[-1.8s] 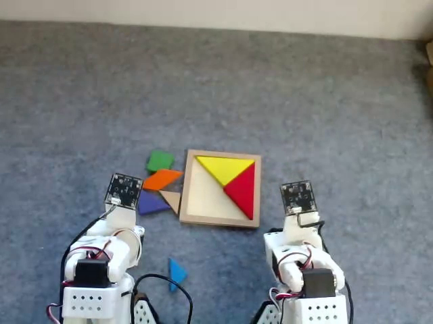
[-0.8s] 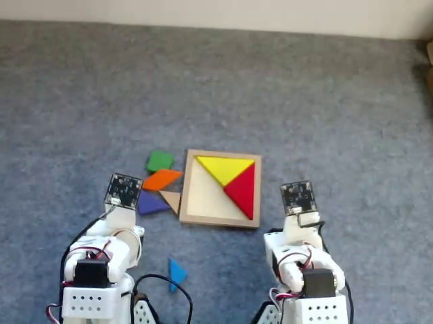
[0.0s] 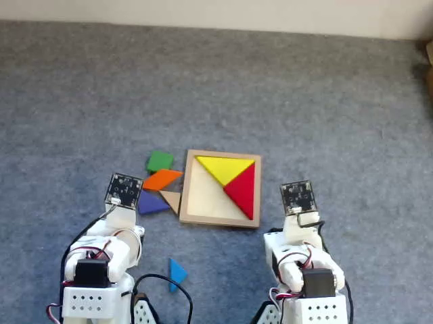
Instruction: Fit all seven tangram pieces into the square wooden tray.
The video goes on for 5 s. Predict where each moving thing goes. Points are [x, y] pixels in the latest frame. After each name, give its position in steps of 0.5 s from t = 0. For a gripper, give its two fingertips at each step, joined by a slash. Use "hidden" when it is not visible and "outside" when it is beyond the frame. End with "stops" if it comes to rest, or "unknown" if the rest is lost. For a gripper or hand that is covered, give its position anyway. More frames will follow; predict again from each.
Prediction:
orange parallelogram: [160, 180] [160, 180] [160, 180] [160, 180] [160, 180] [159, 178] [156, 175] [147, 156] [153, 167] [159, 178] [160, 184]
left gripper: [127, 236]/[120, 235] [113, 232]/[106, 230] [99, 219]/[91, 217] [146, 199]/[126, 180] [163, 195]/[142, 174] [166, 191]/[149, 172] [158, 182]/[149, 169] [151, 163]/[141, 151] [157, 173]/[147, 162] [164, 184]/[153, 172] [166, 188]/[153, 174]

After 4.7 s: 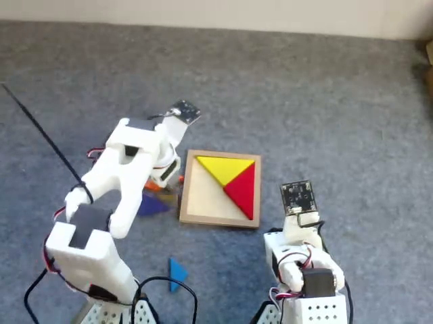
orange parallelogram: [161, 183] [159, 184] [158, 185] [158, 186] [158, 184] [158, 165] [189, 172] [200, 180] [198, 183] stops
left gripper: [166, 188]/[156, 176] [166, 188]/[152, 173] [165, 187]/[148, 170] [165, 198]/[149, 180] [164, 188]/[154, 180] [164, 169]/[154, 162] [194, 175]/[184, 170] [206, 181]/[196, 177] [204, 181]/[190, 178] [199, 181]/[179, 176] [196, 188]/[173, 181]

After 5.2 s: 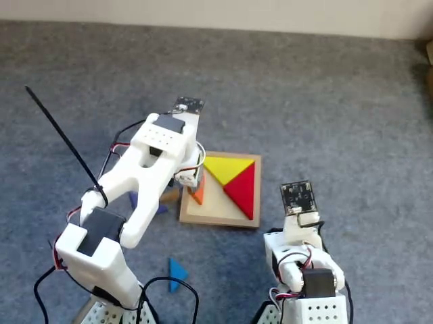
small tan triangle: [170, 196] [170, 196] [170, 196] [170, 196] hidden hidden hidden hidden hidden [170, 192] [185, 191]
left gripper: [194, 191]/[171, 184] [184, 186]/[160, 179] [174, 180]/[149, 175] [170, 195]/[143, 186] [177, 206]/[150, 193] [174, 201]/[151, 184] [173, 200]/[153, 184] [176, 200]/[155, 184] [181, 199]/[158, 184] [187, 197]/[164, 184] [198, 195]/[181, 185]

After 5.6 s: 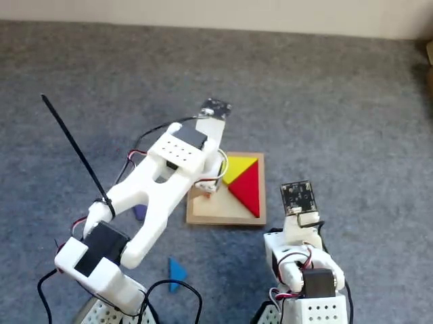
orange parallelogram: [202, 177] [202, 177] [202, 177] [202, 177] [202, 175] [199, 170] stops
small tan triangle: [204, 190] [207, 186] [216, 188] [216, 192] [216, 187] [213, 178] [211, 175] stops
square wooden tray: [226, 188] [226, 188] [226, 188] [226, 188] [226, 186] [223, 181] stops
large yellow triangle: [228, 167] [228, 167] [228, 167] [228, 167] [227, 164] [224, 159] stops
large red triangle: [248, 188] [248, 188] [248, 188] [248, 188] [247, 185] [243, 179] stops
left gripper: [212, 192]/[201, 187] [223, 182]/[202, 181] [239, 181]/[201, 180] [228, 192]/[197, 187] [222, 193]/[189, 186] [217, 183]/[181, 177] [203, 166]/[166, 164] [185, 152]/[148, 153] [176, 158]/[141, 159] [173, 157]/[148, 156] [179, 154]/[154, 153]

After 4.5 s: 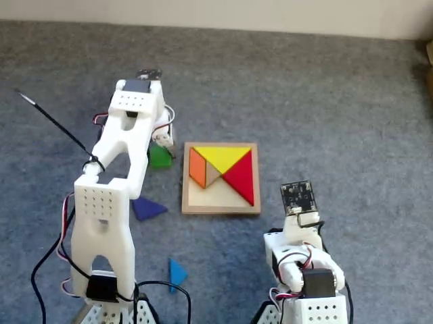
small tan triangle: [211, 175] [211, 175] hidden hidden hidden hidden hidden hidden hidden hidden [208, 165]
green square: [160, 157] [165, 154] [201, 176] [214, 185] [215, 190] [217, 192] [219, 193] [220, 192] [215, 183] stops
left gripper: [173, 157]/[148, 156] [179, 154]/[154, 153] [215, 180]/[191, 169] [227, 192]/[206, 177] [229, 197]/[206, 182] [227, 200]/[206, 185] [226, 204]/[206, 187] [225, 205]/[205, 187] [221, 194]/[202, 179] [207, 198]/[184, 184] [183, 238]/[161, 222]

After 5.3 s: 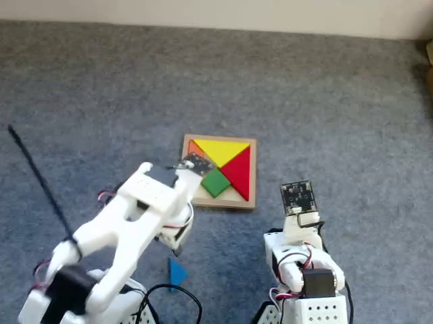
small blue triangle: [176, 275] [180, 275] [184, 275] [186, 276] hidden [186, 276] [186, 276] [186, 276] [184, 275] [171, 239] [168, 231]
left gripper: [177, 254]/[156, 238] [179, 264]/[161, 246] [180, 273]/[166, 254] [182, 278]/[173, 257] [183, 291]/[173, 262] [185, 279]/[169, 255] [183, 262]/[162, 243] [189, 287]/[173, 263] [187, 284]/[178, 269] [176, 247]/[166, 233] [176, 229]/[163, 219]

